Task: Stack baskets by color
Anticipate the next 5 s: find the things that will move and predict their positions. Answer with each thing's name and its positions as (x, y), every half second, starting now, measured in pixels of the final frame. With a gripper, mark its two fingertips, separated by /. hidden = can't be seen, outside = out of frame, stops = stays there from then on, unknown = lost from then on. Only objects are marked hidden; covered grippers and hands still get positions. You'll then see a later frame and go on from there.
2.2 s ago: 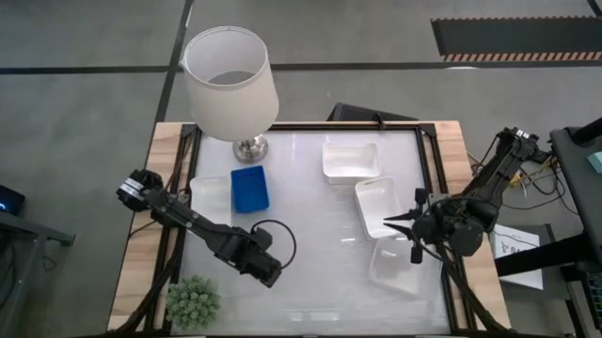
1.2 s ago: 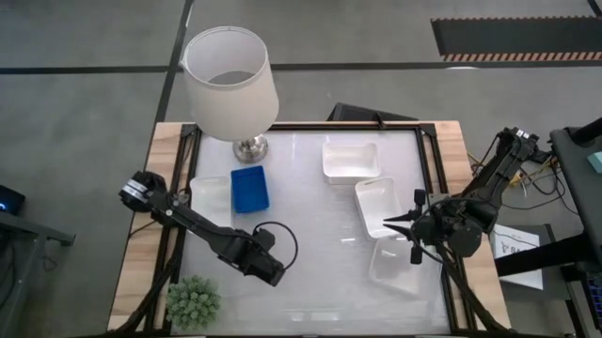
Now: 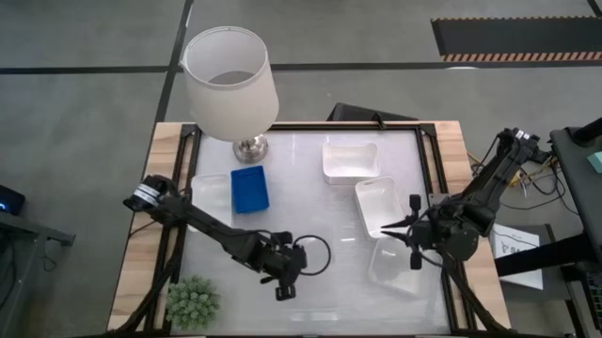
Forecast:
clear plastic basket: (297, 253) (303, 248) (304, 246) (304, 246) (304, 246) (304, 246) (310, 247) (339, 248) (391, 250) (404, 262) (404, 263)
robot's left gripper: (301, 273)/(301, 273) (305, 265)/(305, 265) (304, 262)/(304, 269) (303, 244)/(302, 253) (286, 217)/(287, 226) (277, 208)/(279, 218) stops
robot's right gripper: (383, 231)/(383, 229) (370, 241)/(370, 230) (356, 250)/(355, 234) (333, 263)/(331, 247) (305, 272)/(302, 257) (295, 270)/(294, 262) (297, 265)/(297, 265) (324, 264)/(324, 264) (375, 266)/(375, 266) (402, 283)/(402, 283) (399, 283)/(399, 283)

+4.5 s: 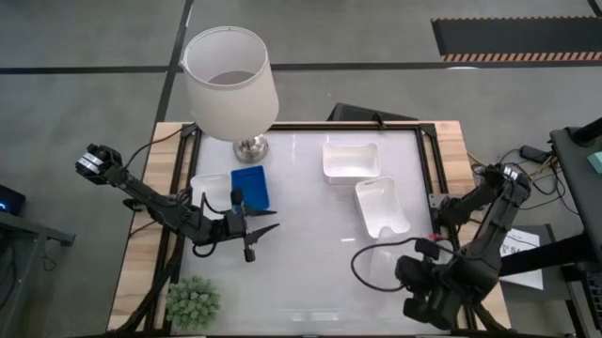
robot's right gripper: (402, 283)/(402, 283) (399, 283)/(399, 283) (400, 289)/(402, 280) (402, 285)/(402, 285) (396, 283)/(398, 275) (396, 283)/(396, 282) (396, 285)/(396, 283) (396, 292)/(399, 281) (390, 277)/(390, 277) (375, 253)/(375, 253) (365, 216)/(365, 216)

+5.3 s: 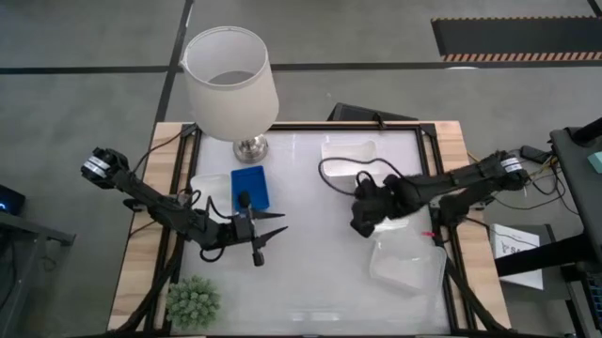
white plastic basket: (381, 203) (381, 203) (379, 200) (374, 183) (367, 164) (350, 144) (341, 141) (342, 144) stops
white plastic basket: (350, 161) (350, 161) (347, 156) (345, 153) stops
robot's right gripper: (361, 210)/(365, 205) (353, 209)/(360, 201) (354, 209)/(354, 209) (370, 203)/(370, 203) (371, 189)/(371, 189) (354, 160)/(354, 160) (350, 148)/(350, 148) (349, 151)/(349, 151) (351, 156)/(349, 151) (352, 180)/(352, 174) (346, 216)/(346, 216)

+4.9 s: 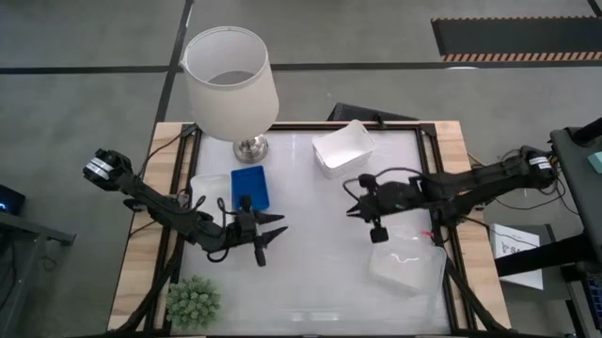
white plastic basket: (210, 203) (210, 203) (210, 203) (210, 202) (207, 201) (216, 206) (250, 215) (283, 224) (297, 230) stops
robot's left gripper: (285, 217)/(287, 226) (272, 229)/(276, 233) (230, 230)/(235, 233) (223, 225)/(232, 231) (225, 226)/(227, 228) (229, 227)/(229, 227) (239, 234)/(239, 234) (293, 263)/(293, 263) (296, 269)/(296, 269) (297, 266)/(297, 269) (296, 258)/(296, 264)
robot's right gripper: (346, 213)/(346, 212) (347, 216)/(347, 216) (347, 217)/(347, 217) (348, 217)/(348, 217) (348, 217)/(348, 217) (348, 217)/(348, 217) (348, 217)/(348, 217) (349, 218)/(349, 218) (349, 218)/(349, 218) (349, 225)/(348, 220) (326, 241)/(322, 230)

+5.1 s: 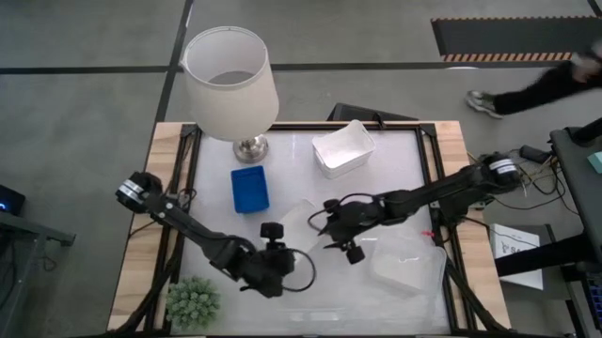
white plastic basket: (299, 231) (298, 231) (304, 222) (317, 196) (331, 167) (344, 137) (344, 141) stops
robot's left gripper: (296, 255)/(296, 260) (284, 242)/(284, 248) (275, 233)/(276, 239) (276, 232)/(277, 239) (276, 231)/(277, 237) (276, 229)/(277, 235) (276, 228)/(277, 234) (268, 222)/(269, 228) (251, 208)/(252, 213) (241, 200)/(242, 205) (228, 184)/(229, 190)
robot's right gripper: (321, 245)/(316, 234) (302, 252)/(299, 245) (305, 246)/(305, 246) (336, 177)/(336, 177) (348, 141)/(348, 141) (349, 150)/(349, 150) (347, 152)/(346, 150) (350, 164)/(349, 162) (353, 202)/(353, 202) (374, 204)/(374, 204) (391, 198)/(391, 198)

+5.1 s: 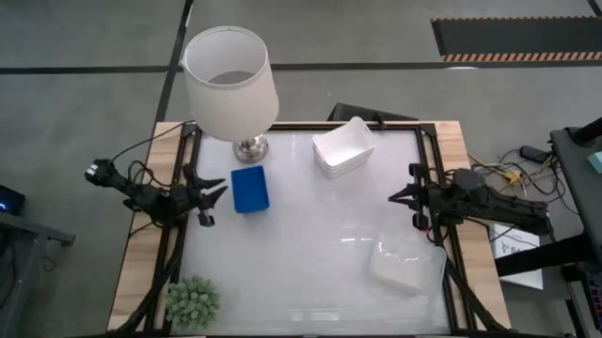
robot's right gripper: (390, 200)/(390, 199) (386, 217)/(386, 217) (381, 218)/(381, 218) stops

